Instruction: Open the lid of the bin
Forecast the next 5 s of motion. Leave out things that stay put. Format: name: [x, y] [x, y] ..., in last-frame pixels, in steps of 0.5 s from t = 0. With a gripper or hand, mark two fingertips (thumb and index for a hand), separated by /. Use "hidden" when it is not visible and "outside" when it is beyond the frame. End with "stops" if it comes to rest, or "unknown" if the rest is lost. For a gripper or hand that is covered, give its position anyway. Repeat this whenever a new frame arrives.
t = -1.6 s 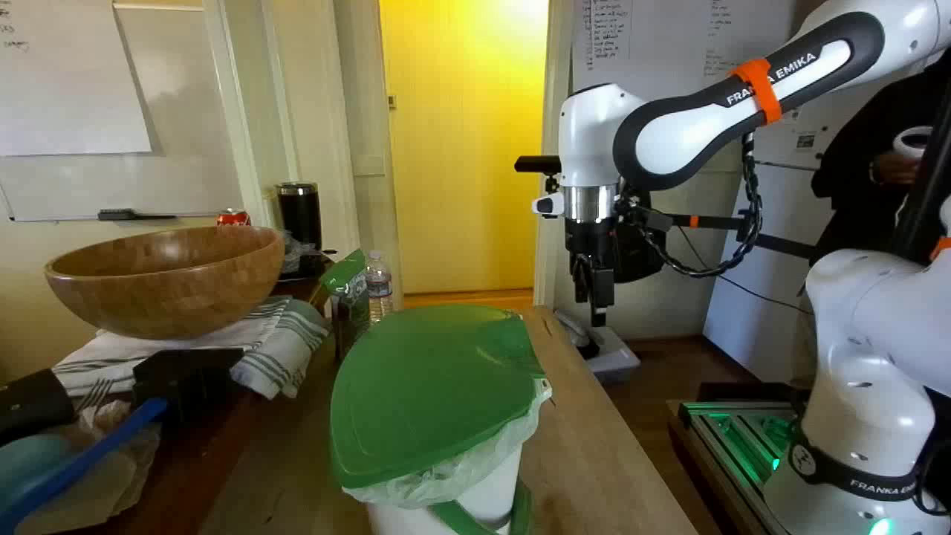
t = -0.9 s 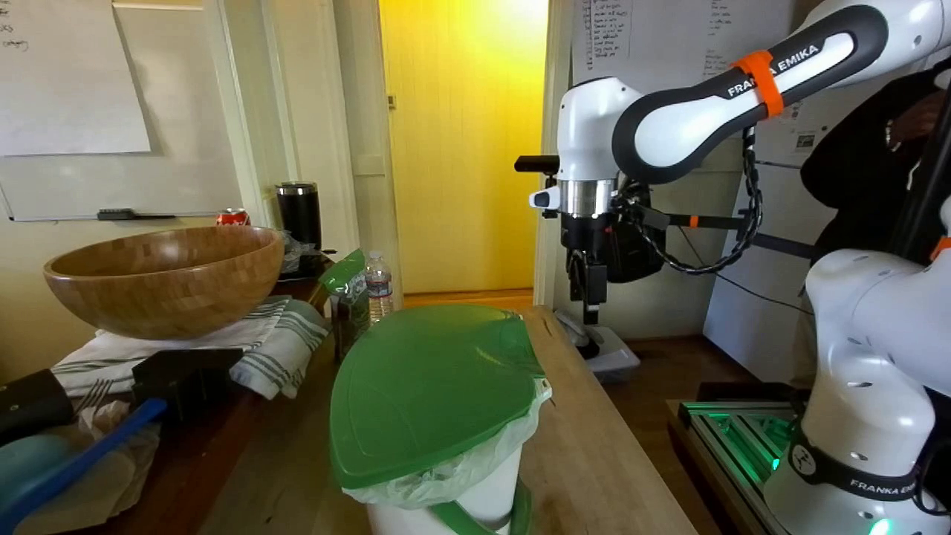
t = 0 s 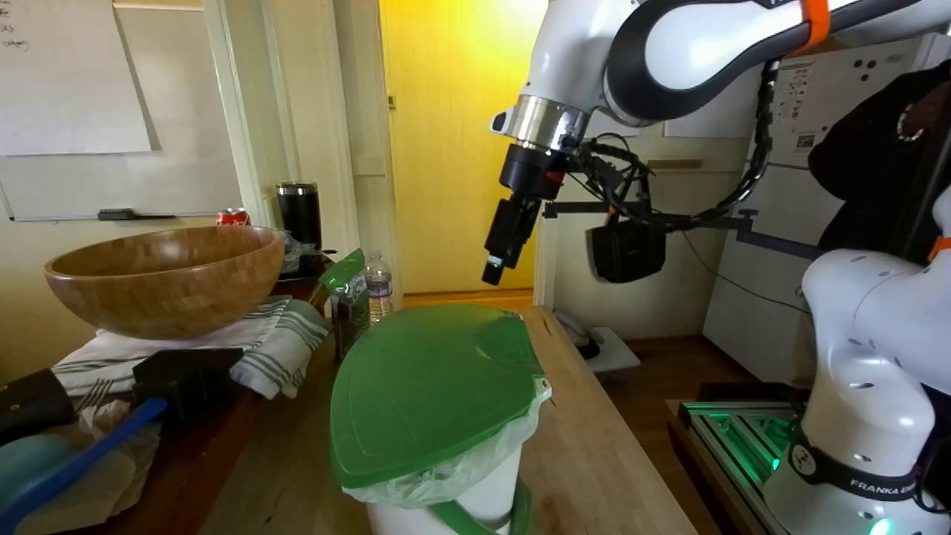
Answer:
human hand: [941, 94]/[948, 106] [933, 108]/[941, 121] [926, 123]/[933, 137] [919, 137]/[926, 151] [914, 144]/[920, 155] outside outside outside outside outside outside
gripper: [506, 267]/[490, 283] [479, 268]/[449, 282] [475, 263]/[440, 272] [467, 252]/[421, 260] [474, 254]/[420, 270] [460, 279]/[403, 302] [453, 277]/[393, 300] [436, 290]/[374, 318] [418, 303]/[354, 335] [409, 312]/[343, 347] [402, 324]/[337, 359]

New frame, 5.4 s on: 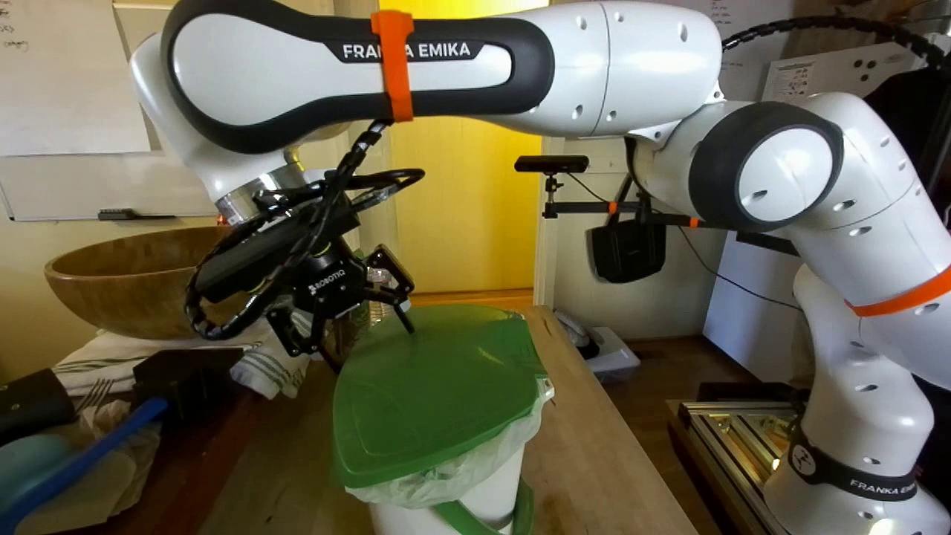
green bin lid: [437, 389] [455, 392] [455, 392] [456, 394] [457, 393] [466, 391] [475, 388] [486, 387] [495, 380] [504, 369] [509, 359]
white compost bin with liner: [444, 461] [462, 462] [462, 462] [464, 462] [465, 462] [474, 461] [483, 460] [494, 459] [503, 458] [512, 458] [517, 458]
gripper: [410, 329]/[347, 366] [425, 320]/[362, 360] [435, 310]/[371, 354] [426, 323]/[363, 367] [421, 330]/[359, 374] [422, 339]/[362, 384] [434, 325]/[375, 372] [446, 320]/[390, 370] [453, 308]/[396, 359] [466, 288]/[405, 341] [479, 275]/[417, 330]

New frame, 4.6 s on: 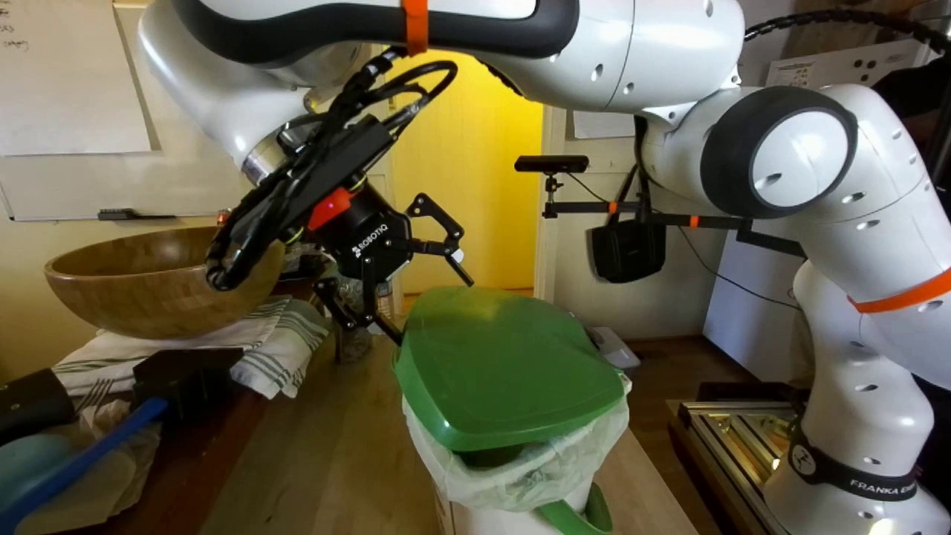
green bin lid: [505, 367] [509, 357] [514, 347] [519, 336] [528, 321] [538, 308] [548, 298] [557, 298] [565, 308] [570, 307] [578, 295]
white compost bin with liner: [514, 458] [517, 458] [520, 459] [523, 459] [523, 459] [525, 459] [528, 459] [532, 456] [543, 448] stops
gripper: [468, 285]/[407, 338] [482, 272]/[418, 327] [489, 258]/[422, 314] [505, 242]/[437, 299] [522, 218]/[453, 274] [541, 203]/[472, 260] [554, 188]/[485, 245] [555, 175]/[489, 229] [558, 201]/[500, 258] [563, 193]/[505, 250] [576, 176]/[517, 232]

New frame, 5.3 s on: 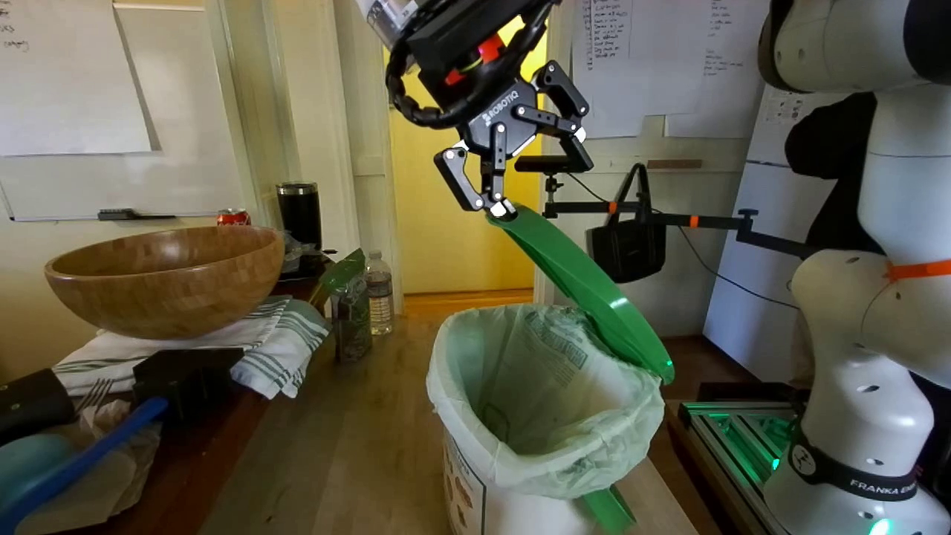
green bin lid: [584, 293] [605, 295] [606, 291] [608, 288] [611, 285] [614, 281] [618, 277] [623, 272] [629, 268] stops
white compost bin with liner: [542, 449] [554, 443] [551, 444] [551, 447] [551, 451] [551, 455] [551, 460] stops
gripper: [583, 171]/[524, 226] [599, 175]/[545, 232] [604, 168]/[549, 224] [608, 163]/[551, 219] [612, 163]/[556, 219] [619, 160]/[562, 215] [629, 145]/[570, 198] [638, 141]/[580, 194] [647, 129]/[587, 179] stops

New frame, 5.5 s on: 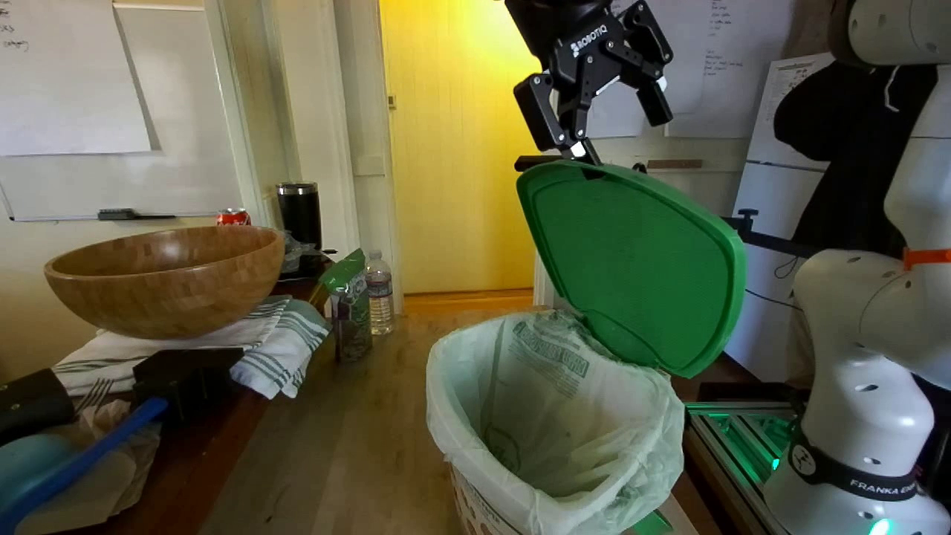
green bin lid: [636, 265] [646, 261] [650, 260] [654, 260] [665, 260] [674, 261] [682, 262] [691, 263] [700, 261] stops
white compost bin with liner: [554, 465] [555, 465] [556, 465] [558, 464] [562, 461] [565, 457] [568, 454] [571, 451] [580, 453] [589, 456] [595, 459]
human hand: outside outside outside outside outside outside [896, 49]/[912, 58] [897, 47]/[915, 55] [899, 43]/[920, 53] [902, 39]/[924, 47] [905, 35]/[928, 40]
gripper: [658, 125]/[598, 175] [673, 119]/[612, 168] [675, 120]/[615, 168] [683, 118]/[623, 166] [695, 116]/[635, 164] [707, 116]/[648, 163] [711, 115]/[652, 162] [721, 116]/[665, 162] [726, 116]/[677, 163] [721, 116]/[679, 160] [703, 124]/[665, 162]

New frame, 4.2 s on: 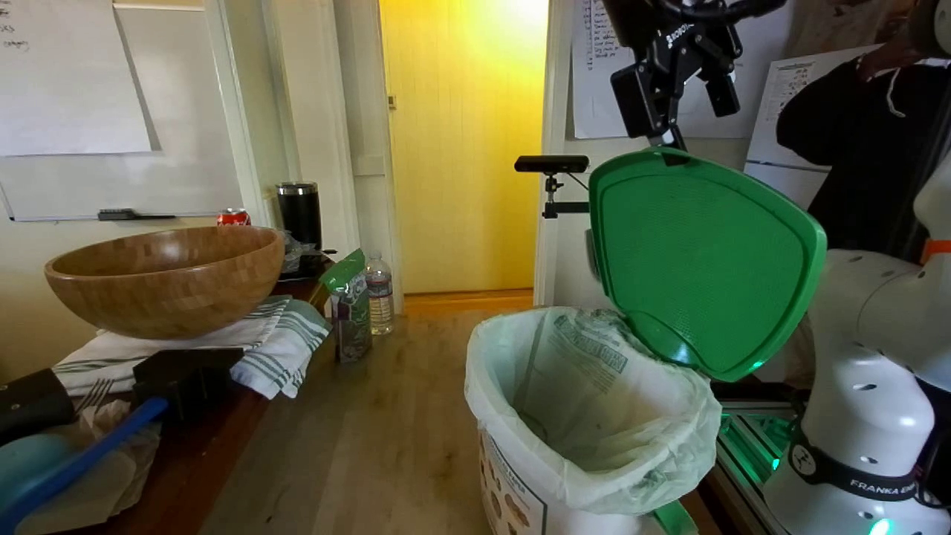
green bin lid: [704, 260] [703, 258] [701, 255] [693, 247] [685, 244] [676, 242] [667, 239] [645, 233] [616, 227] [600, 222] [597, 220]
white compost bin with liner: [585, 455] [591, 457] [601, 459] [614, 458] [613, 455] [612, 448] [611, 442] [605, 432] [596, 420] [590, 413] [587, 413]
human hand: [901, 42]/[921, 52] [903, 37]/[926, 44] [907, 32]/[931, 38] [910, 30]/[938, 37] [908, 34]/[937, 41] [907, 37]/[937, 43] [907, 40]/[936, 45] [900, 48]/[928, 51] [889, 56]/[915, 59] [880, 61]/[905, 67] [877, 65]/[902, 73]
gripper: [724, 115]/[678, 161] [721, 116]/[680, 160] [692, 129]/[656, 163] [689, 131]/[656, 162] [678, 134]/[645, 161] [668, 134]/[634, 159] [665, 135]/[631, 158] [654, 137]/[621, 159] [622, 146]/[591, 161] [619, 147]/[587, 161] [616, 152]/[582, 166]

